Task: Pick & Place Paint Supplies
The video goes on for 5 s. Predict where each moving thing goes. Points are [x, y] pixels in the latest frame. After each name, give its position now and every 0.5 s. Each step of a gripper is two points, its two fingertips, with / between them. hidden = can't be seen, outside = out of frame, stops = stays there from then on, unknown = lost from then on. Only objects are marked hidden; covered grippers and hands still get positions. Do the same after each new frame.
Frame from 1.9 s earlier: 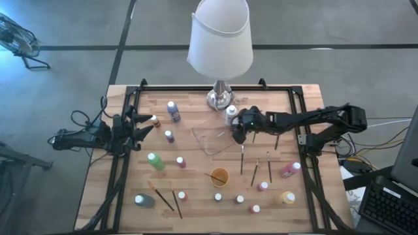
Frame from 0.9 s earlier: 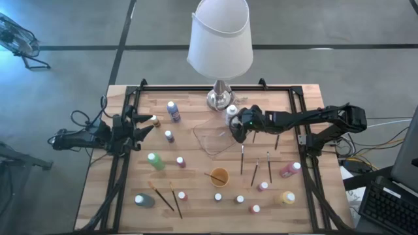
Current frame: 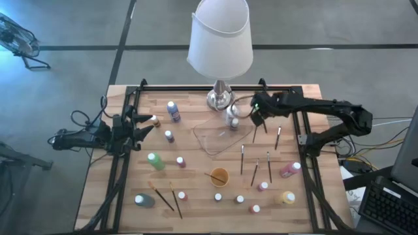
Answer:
short black paintbrush: [264, 123] [264, 123] [264, 123] [264, 123] [265, 123] [267, 126] [268, 129] [248, 145] [233, 158] [222, 169] [220, 173]
robot's right gripper: [263, 110]/[266, 107] [261, 106]/[265, 105] [258, 110]/[263, 108] [259, 110]/[261, 109] [262, 110]/[262, 110] [266, 105]/[266, 105] [262, 112]/[262, 112] [245, 132]/[245, 132] [227, 154]/[227, 154] [221, 166]/[221, 166] [219, 168]/[219, 167]

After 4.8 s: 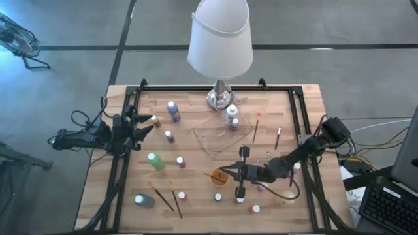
robot's right gripper: [219, 168]/[219, 168] [218, 168]/[218, 167] [217, 169]/[217, 169] [217, 170]/[217, 170] [217, 170]/[217, 170] [217, 171]/[217, 169] [227, 154]/[229, 147] [258, 115]/[263, 111] [260, 101]/[267, 100] [258, 105]/[266, 103] [256, 106]/[264, 106]

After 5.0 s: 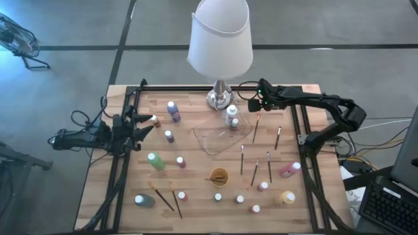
orange-tipped paintbrush: [256, 128] [256, 128] [256, 128] [257, 128] [259, 126] [263, 119] [264, 121] [258, 136] [240, 155] [230, 165] [222, 173]
robot's right gripper: [256, 106]/[264, 106] [254, 112]/[261, 112] [255, 115]/[262, 115] [259, 115]/[261, 115] [260, 114]/[260, 114] [263, 103]/[263, 103] [263, 99]/[263, 99] [252, 117]/[252, 117] [237, 145]/[237, 145] [226, 163]/[226, 163] [217, 173]/[217, 173]

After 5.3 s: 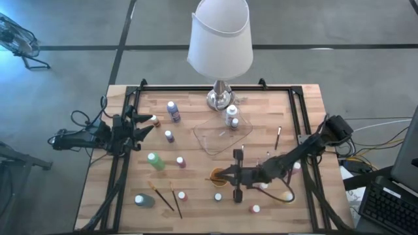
robot's right gripper: [214, 175]/[214, 175] [212, 175]/[212, 175] [212, 175]/[212, 175] [212, 173]/[212, 171] [211, 176]/[212, 167] [233, 161]/[234, 153] [266, 130]/[269, 128] [274, 120]/[280, 118] [277, 116]/[284, 115] [278, 117]/[285, 115] [278, 121]/[286, 120]

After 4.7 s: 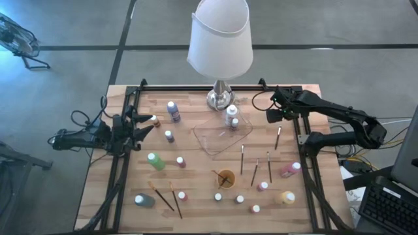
black paintbrush with silver ferrule: [278, 138] [278, 138] [278, 138] [278, 138] [278, 138] [278, 138] [278, 138] [278, 138] [278, 138] [275, 132] [272, 127]
robot's right gripper: [277, 117]/[285, 116] [279, 121]/[286, 121] [277, 126]/[285, 127] [273, 124]/[282, 125] [276, 126]/[283, 127] [276, 126]/[280, 126] [278, 126]/[279, 126] [279, 126]/[279, 126] [279, 126]/[279, 126] [274, 119]/[275, 119] [270, 112]/[270, 112]

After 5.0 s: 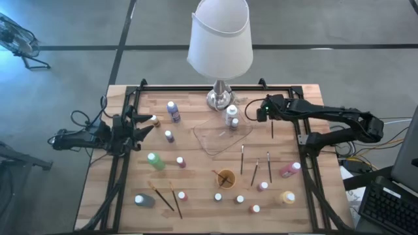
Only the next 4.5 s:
black paintbrush with silver ferrule: [272, 127] [266, 121] [259, 123] [250, 137] [241, 151] [234, 161] [227, 170] [228, 170] [231, 168] [228, 171]
robot's right gripper: [270, 112]/[270, 112] [264, 104]/[264, 104] [255, 105]/[255, 105] [251, 121]/[251, 121] [241, 141]/[241, 141] [227, 157]/[227, 157] [224, 164]/[225, 164] stops

